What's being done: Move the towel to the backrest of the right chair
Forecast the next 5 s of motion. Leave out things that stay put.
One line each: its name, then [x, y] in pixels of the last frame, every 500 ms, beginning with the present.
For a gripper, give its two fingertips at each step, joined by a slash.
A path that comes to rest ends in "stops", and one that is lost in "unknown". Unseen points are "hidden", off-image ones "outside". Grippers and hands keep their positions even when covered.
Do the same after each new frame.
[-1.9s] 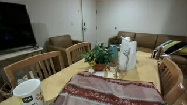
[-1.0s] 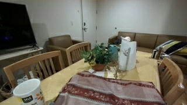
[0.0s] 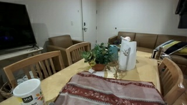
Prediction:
gripper: [182, 28]/outside [177, 35]/outside [146, 59]/[157, 73] [128, 64]/[132, 79] [124, 62]/[126, 75] [117, 66]/[120, 81] [106, 80]/[109, 97] [97, 88]/outside [89, 96]/outside [88, 99]/outside outside

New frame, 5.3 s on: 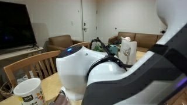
red and pink patterned towel: [108, 94] [108, 94] [108, 94] [108, 94] [108, 94] [108, 95] [109, 95] [109, 94] [106, 93] [102, 91] [102, 87]
gripper: outside outside outside outside outside outside [88, 92]/[88, 92] [92, 78]/[92, 78] [97, 72]/[97, 73] [95, 76]/[95, 77] [86, 52]/[86, 52]

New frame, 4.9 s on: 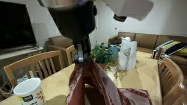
red and pink patterned towel: [100, 90] [106, 76] [116, 64] [131, 61] [133, 63] [138, 66] [156, 62] [168, 60] [172, 62] [176, 64] [177, 65]
gripper: [87, 61]/[87, 62] [96, 26]/[96, 26] [124, 17]/[124, 17] [140, 19]/[140, 19] [140, 20]/[140, 21] [149, 24]/[149, 24] [170, 15]/[169, 16] outside outside outside outside

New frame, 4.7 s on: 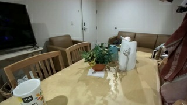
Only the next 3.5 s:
red and pink patterned towel: [177, 64] [177, 65] [177, 67] [178, 68] [178, 69] [177, 67] [174, 73] [173, 80]

